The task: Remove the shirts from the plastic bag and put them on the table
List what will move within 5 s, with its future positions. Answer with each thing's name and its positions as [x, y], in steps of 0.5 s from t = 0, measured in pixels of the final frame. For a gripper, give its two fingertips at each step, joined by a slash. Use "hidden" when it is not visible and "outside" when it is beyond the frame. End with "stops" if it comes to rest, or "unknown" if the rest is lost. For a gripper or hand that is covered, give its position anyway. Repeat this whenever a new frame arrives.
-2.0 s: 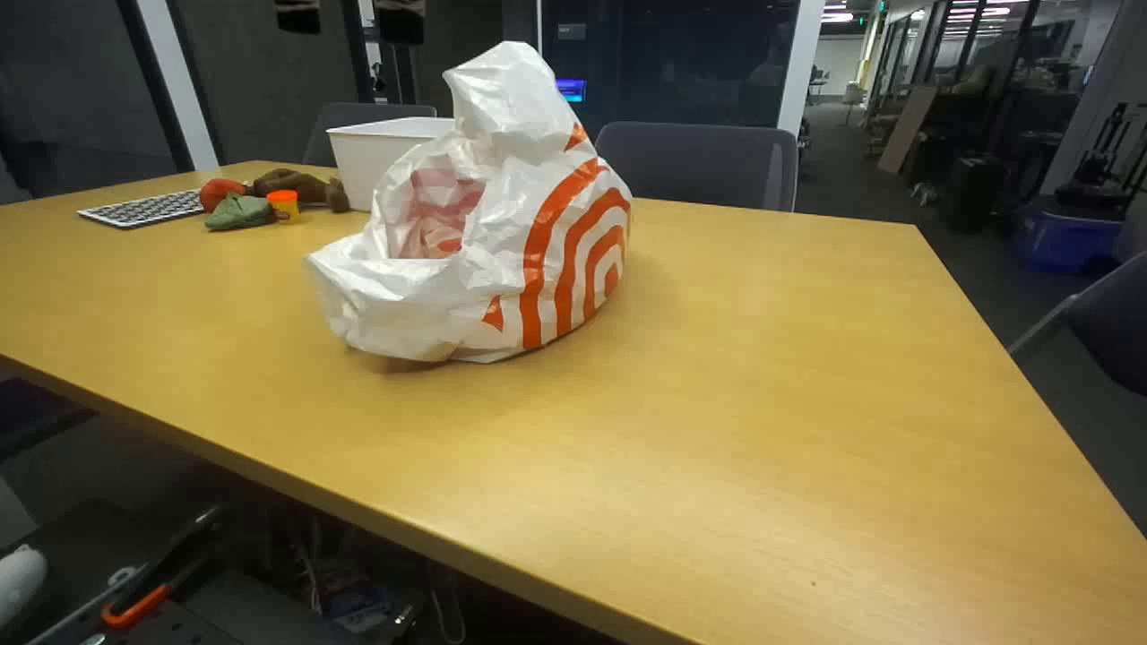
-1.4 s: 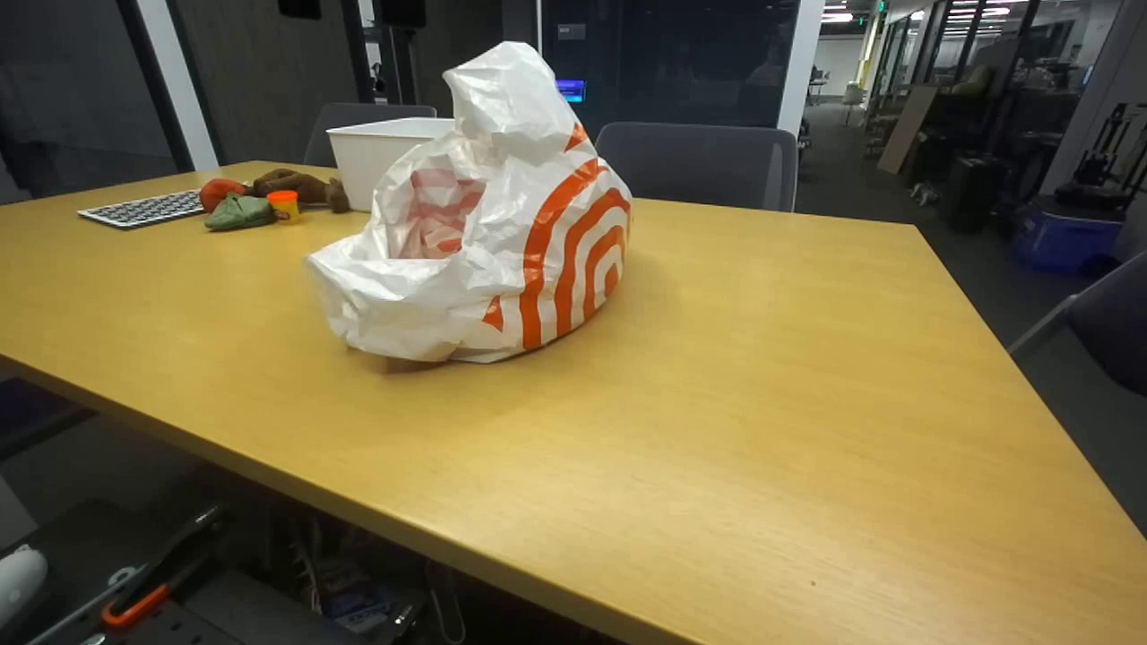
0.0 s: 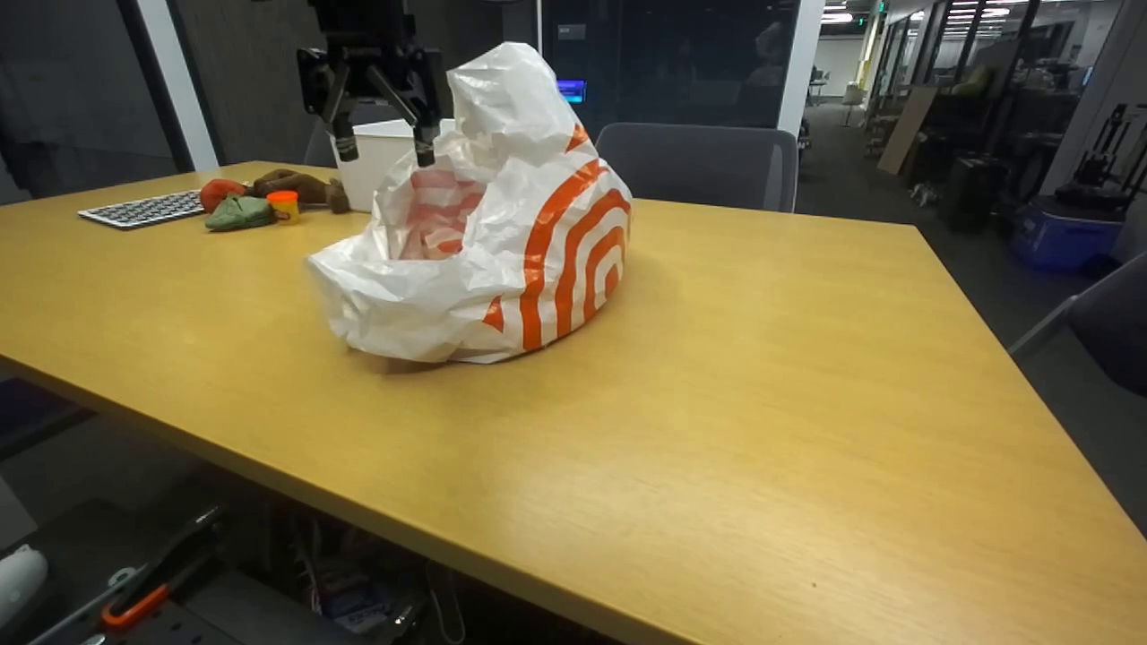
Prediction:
white plastic bag with red bullseye: [480, 233] [480, 234] [480, 238] [480, 244] [480, 249] [466, 248] [447, 245] [428, 242] [349, 229] [336, 246] [397, 186]
pink shirt: hidden hidden hidden hidden [480, 287] [465, 281] [445, 273] [424, 266] [367, 224] [359, 239] [410, 159]
peach shirt: hidden hidden hidden hidden hidden hidden hidden hidden [314, 260] [302, 277] [361, 204]
gripper: [428, 165]/[357, 162] [467, 215]/[399, 207] [471, 224]/[403, 216] [490, 259]/[427, 248] [503, 304]/[445, 299] [488, 311]/[458, 310] [479, 302]/[471, 301] [429, 255]/[418, 252] [356, 215]/[344, 209] [349, 236]/[337, 230] [407, 141]/[395, 138]

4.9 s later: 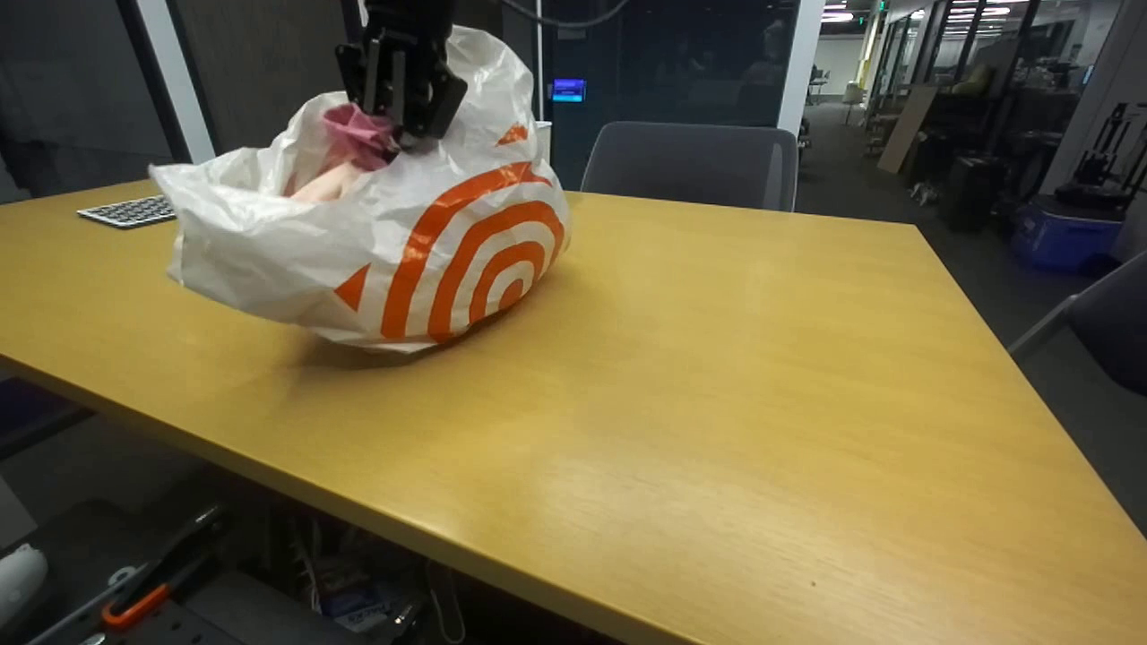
white plastic bag with red bullseye: [380, 211] [441, 125] [475, 165] [445, 210] [427, 236] [428, 232] [431, 221] [430, 218] [426, 226] [425, 235] [424, 244]
pink shirt: [398, 188] [440, 89] [457, 140] [427, 198] [407, 225] [402, 197] [395, 143] [355, 98] [325, 98] [367, 128] [410, 158]
peach shirt: [344, 229] [405, 143] [427, 190] [397, 246] [380, 279] [381, 276] [384, 271] [384, 272] [382, 276] hidden hidden
gripper: [393, 174]/[380, 170] [439, 52]/[425, 51] [456, 110]/[446, 109] [385, 213]/[376, 210] [393, 207]/[379, 202] [394, 169]/[380, 162] [375, 82]/[360, 74] outside [280, 35]/[267, 27] [333, 44]/[324, 43] [352, 40]/[354, 43]

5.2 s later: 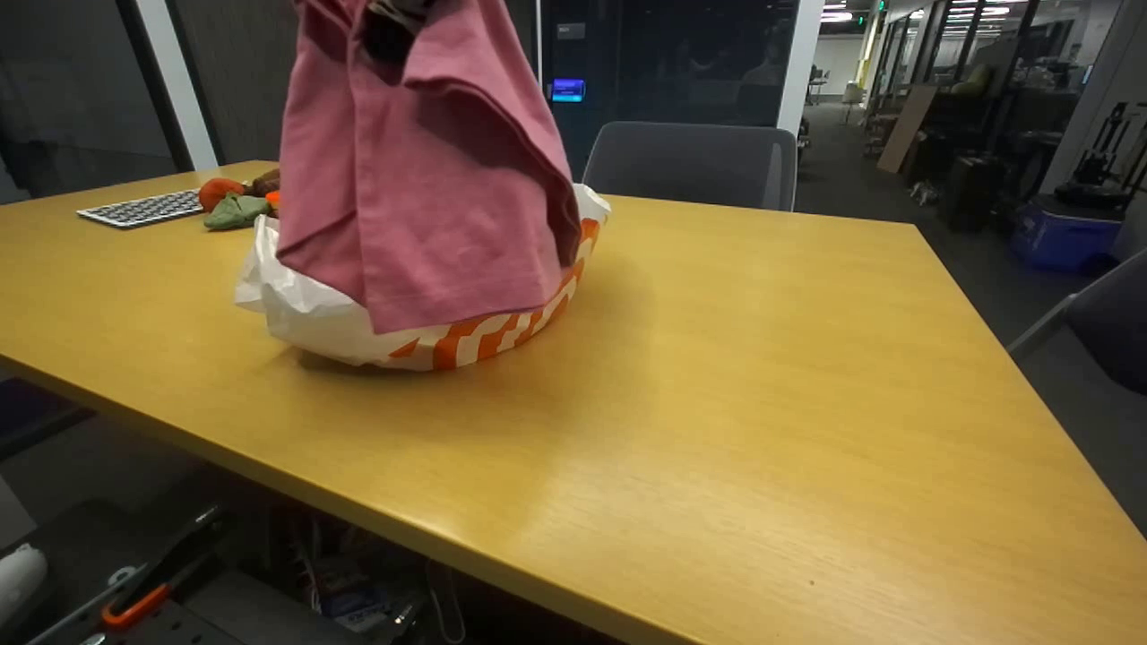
white plastic bag with red bullseye: [423, 247] [417, 244] [420, 248] [439, 264] [439, 269] [440, 268] [441, 267] [441, 267] [442, 267] [452, 268] [483, 263]
pink shirt: [427, 170] [542, 240] [650, 333] [725, 461] [761, 512] [759, 518] stops
peach shirt: hidden hidden [411, 276] [415, 287] [412, 287] [412, 287] [412, 287] [412, 287] [412, 287] [411, 289] [435, 287]
gripper: [382, 54]/[387, 57] [497, 78]/[504, 79] [635, 286]/[639, 278] [710, 398]/[716, 388] [702, 371]/[730, 351] [600, 230]/[621, 212] [457, 124]/[465, 126] [378, 157]/[360, 144] [350, 282]/[308, 248] [374, 314]/[319, 294] [402, 296]/[353, 291]

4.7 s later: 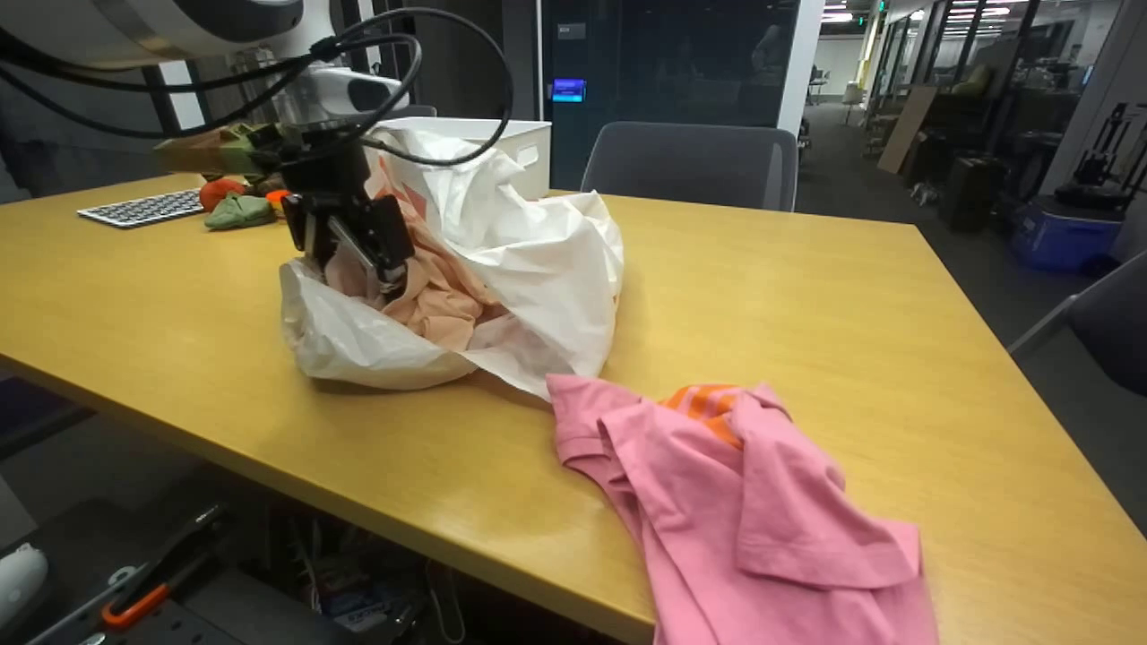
white plastic bag with red bullseye: [457, 269] [505, 259] [553, 249] [572, 244] [582, 244] [579, 254] [571, 256] [563, 258] [550, 260] [507, 261] [472, 261]
peach shirt: [410, 290] [456, 284] [501, 279] [535, 263] [558, 237] [552, 183] [514, 158] [474, 136] [434, 118] [399, 133] [370, 153]
gripper: [395, 302]/[342, 292] [395, 300]/[357, 296] [451, 277]/[443, 279] [525, 178]/[518, 186] [570, 90]/[567, 101] outside outside outside outside outside outside

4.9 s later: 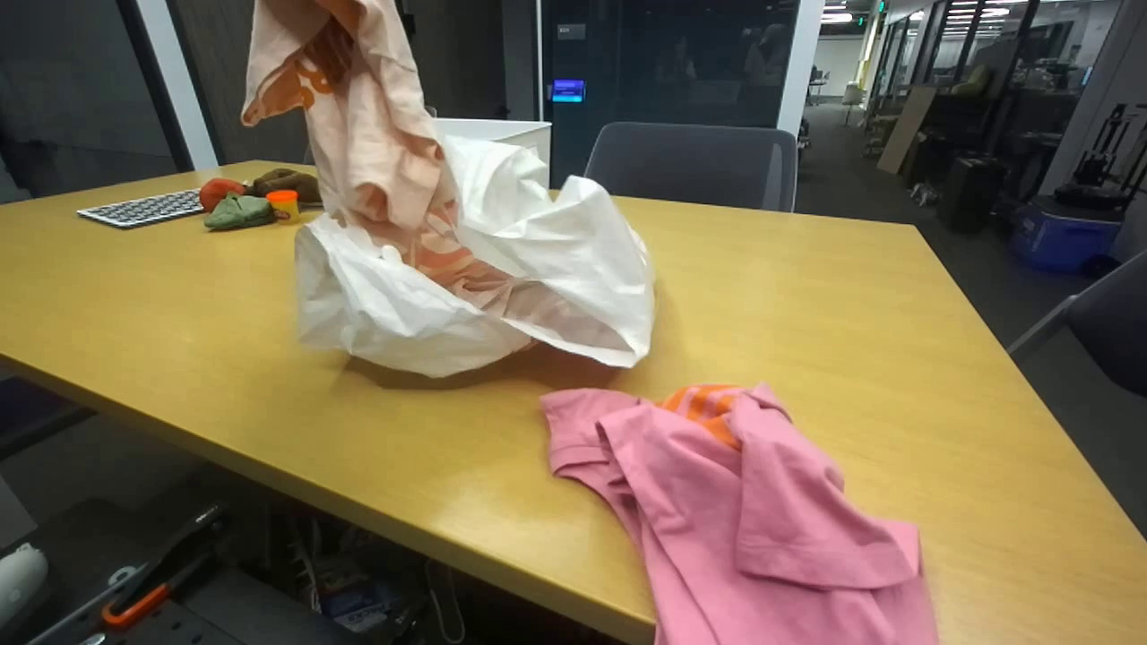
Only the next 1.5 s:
white plastic bag with red bullseye: [475, 262] [464, 260] [452, 258] [444, 256]
peach shirt: [373, 143] [361, 180] [349, 217] [341, 242]
gripper: outside [313, 29]/[311, 29] [337, 125]/[332, 123] [307, 193]/[298, 190]

